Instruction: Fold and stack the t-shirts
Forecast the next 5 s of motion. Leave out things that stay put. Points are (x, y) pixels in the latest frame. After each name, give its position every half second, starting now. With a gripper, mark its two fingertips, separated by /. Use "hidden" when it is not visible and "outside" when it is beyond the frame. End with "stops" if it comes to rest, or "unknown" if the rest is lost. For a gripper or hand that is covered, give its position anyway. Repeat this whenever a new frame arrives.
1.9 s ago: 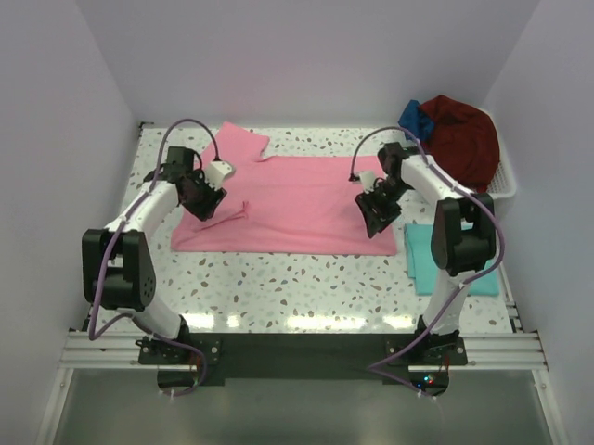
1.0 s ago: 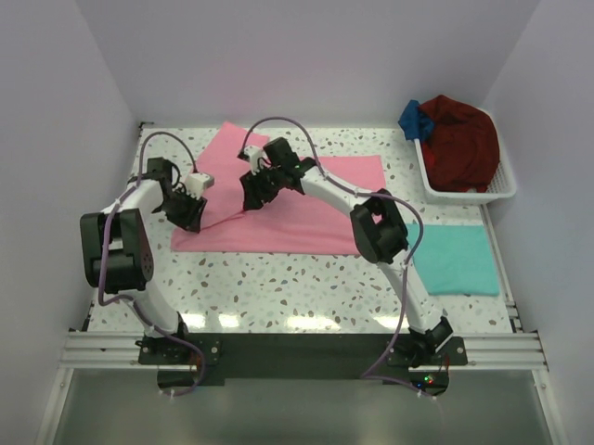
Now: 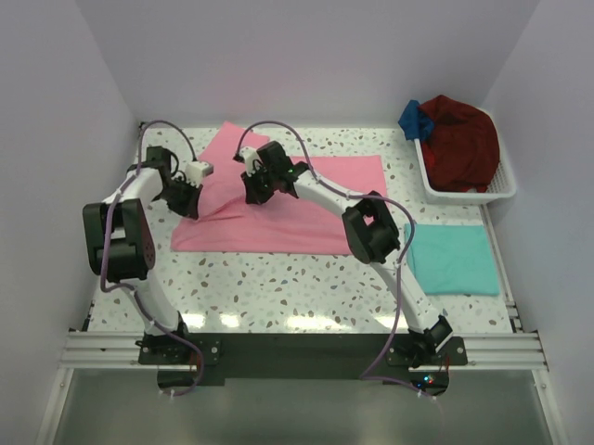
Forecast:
pink t-shirt: (282, 199) (282, 199) (282, 199) (282, 199) (282, 199) (282, 199) (282, 199) (282, 199) (282, 200) (282, 205) (278, 224)
robot's left gripper: (197, 217)/(197, 217) (197, 198)/(198, 198) (200, 192)/(204, 195) (201, 178)/(211, 186) (235, 179)/(243, 189) (244, 190)/(249, 197) (254, 196)/(254, 196) (266, 190)/(269, 199) (208, 185)/(216, 192) (194, 234)/(198, 237) (188, 232)/(197, 240)
robot's right gripper: (247, 202)/(247, 202) (254, 205)/(254, 205) (263, 206)/(263, 206) (299, 214)/(299, 214) (315, 226)/(315, 226) (318, 225)/(318, 225) (319, 225)/(319, 225) (320, 225)/(320, 225) (347, 218)/(347, 218) (366, 238)/(366, 238) (362, 257)/(366, 251)

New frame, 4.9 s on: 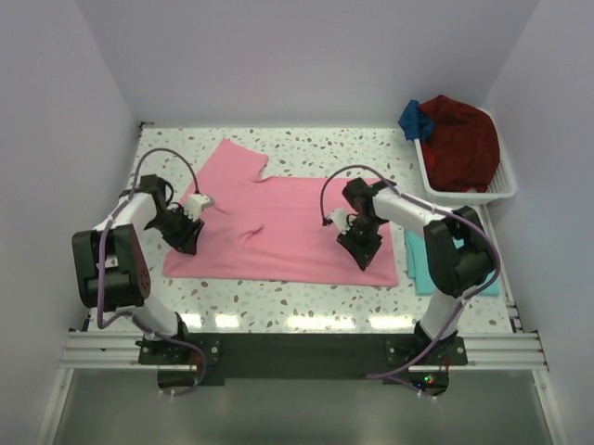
pink t-shirt: (278, 224) (278, 224) (278, 224) (278, 224) (278, 224) (278, 224) (279, 220) (281, 230) (282, 238) (283, 241) (284, 244)
robot's left gripper: (189, 246)/(196, 252) (187, 143)/(202, 150) (200, 143)/(215, 148) (202, 146)/(219, 151) (215, 151)/(229, 155) (222, 153)/(222, 153) (210, 140)/(210, 140) (201, 172)/(201, 172) (196, 200)/(196, 200) (198, 221)/(198, 221) (197, 220)/(197, 220)
robot's right gripper: (362, 267)/(365, 264) (368, 186)/(380, 179) (372, 180)/(382, 174) (376, 180)/(378, 179) (377, 180)/(377, 180) (377, 180)/(377, 180) (382, 177)/(382, 177) (387, 190)/(387, 190) (388, 208)/(388, 208) (389, 225)/(389, 225) (389, 218)/(389, 218)

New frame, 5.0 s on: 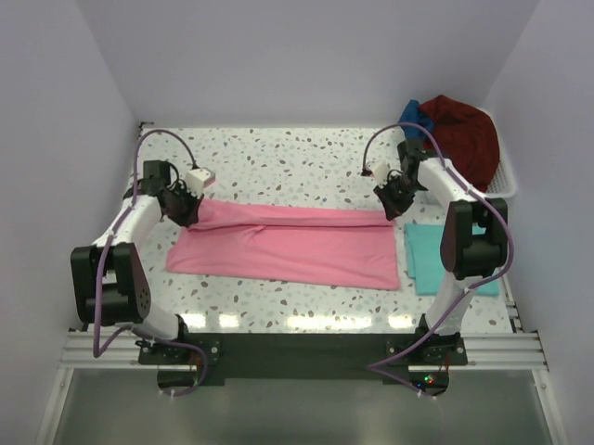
robot's left gripper: (197, 220)/(197, 220) (197, 232)/(198, 233) (198, 227)/(204, 235) (202, 216)/(209, 222) (201, 247)/(203, 250) (201, 221)/(208, 232) (210, 219)/(217, 224) (227, 212)/(235, 222) (240, 215)/(244, 225) (243, 227)/(243, 228) (253, 238)/(253, 240)
robot's right gripper: (389, 218)/(389, 218) (389, 226)/(389, 226) (393, 241)/(397, 234) (385, 225)/(389, 219) (384, 232)/(388, 226) (385, 233)/(390, 228) (387, 243)/(389, 240) stops

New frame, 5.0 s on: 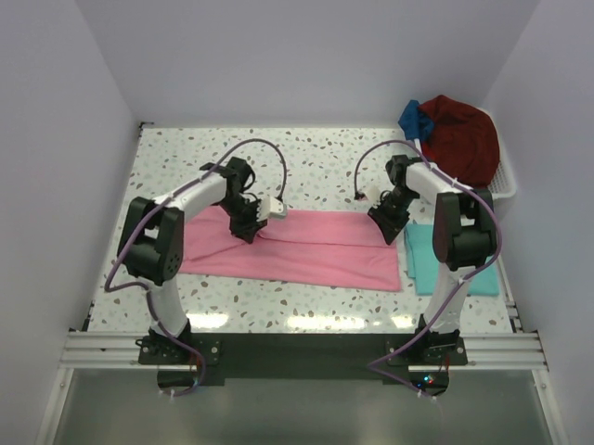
pink t-shirt: (284, 246) (284, 246) (284, 246) (287, 239) (282, 233) (288, 234) (285, 231) (282, 232) (282, 229) (281, 220) (282, 212)
robot's left gripper: (253, 238)/(253, 242) (235, 212)/(238, 220) (235, 232)/(238, 234) (245, 187)/(249, 190) (243, 152)/(251, 158) (243, 203)/(248, 206) (267, 177)/(272, 180) (256, 173)/(263, 178) (255, 188)/(262, 191) (255, 178)/(261, 181) (250, 169)/(265, 176)
robot's right gripper: (388, 243)/(389, 241) (385, 235)/(387, 233) (379, 241)/(380, 238) (359, 287)/(360, 284) (339, 274)/(340, 270) (348, 275)/(349, 271) (316, 300)/(318, 295) (313, 208)/(315, 205) (309, 201)/(310, 200) (314, 184)/(315, 183) (308, 180)/(320, 170)

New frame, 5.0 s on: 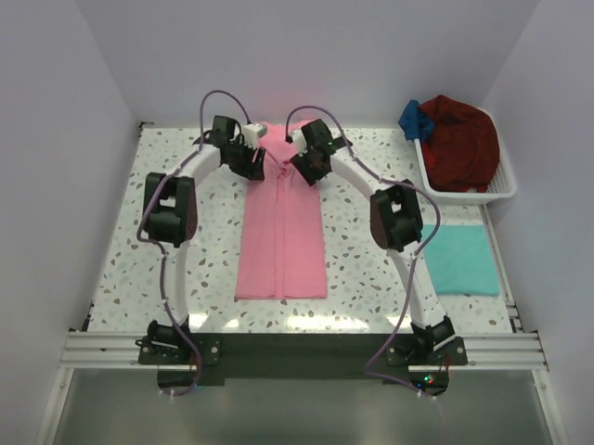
pink t-shirt: (282, 212) (282, 212) (282, 212) (282, 212) (282, 212) (282, 212) (283, 212) (285, 208) (287, 201) (287, 194) (287, 191)
robot's left gripper: (252, 171)/(264, 177) (222, 120)/(244, 154) (239, 269)/(232, 298) (243, 289)/(235, 309) (248, 287)/(242, 301) (248, 286)/(241, 300) (249, 292)/(248, 292) (255, 292)/(255, 292) (260, 230)/(260, 230) (261, 195)/(261, 196) (261, 193)/(261, 193)
robot's right gripper: (309, 181)/(320, 172) (318, 151)/(337, 117) (336, 296)/(329, 277) (331, 307)/(326, 298) (327, 305)/(322, 296) (327, 303)/(320, 288) (315, 292)/(314, 290) (314, 296)/(314, 296) (314, 237)/(314, 237) (313, 200)/(313, 200) (308, 195)/(308, 195)

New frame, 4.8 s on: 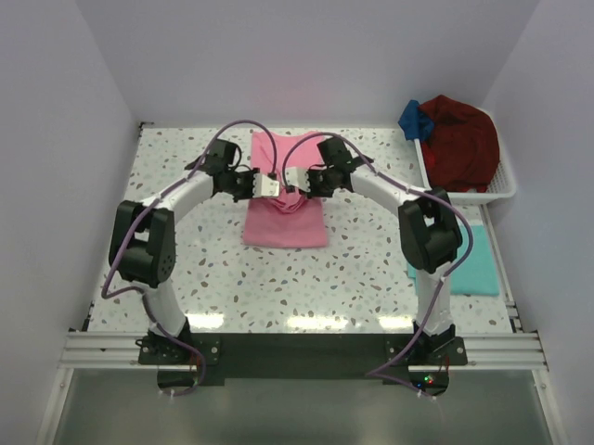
pink t-shirt: (287, 191) (286, 190) (286, 189) (286, 189) (286, 190) (286, 191) (285, 193) (285, 186) (285, 178) (291, 198) (301, 234)
robot's left gripper: (262, 192)/(262, 193) (259, 189)/(259, 190) (257, 176)/(258, 185) (241, 178)/(247, 193) (260, 229)/(266, 236) (256, 239)/(260, 242) (242, 221)/(244, 238) (253, 241)/(251, 257) (252, 235)/(252, 235) (251, 218)/(251, 218) (253, 251)/(253, 251)
robot's right gripper: (309, 193)/(309, 192) (310, 195)/(310, 195) (313, 194)/(312, 182) (316, 192)/(317, 181) (308, 237)/(311, 232) (317, 244)/(320, 240) (326, 235)/(326, 221) (321, 251)/(318, 239) (321, 240)/(321, 240) (327, 218)/(327, 218) (342, 257)/(342, 257)

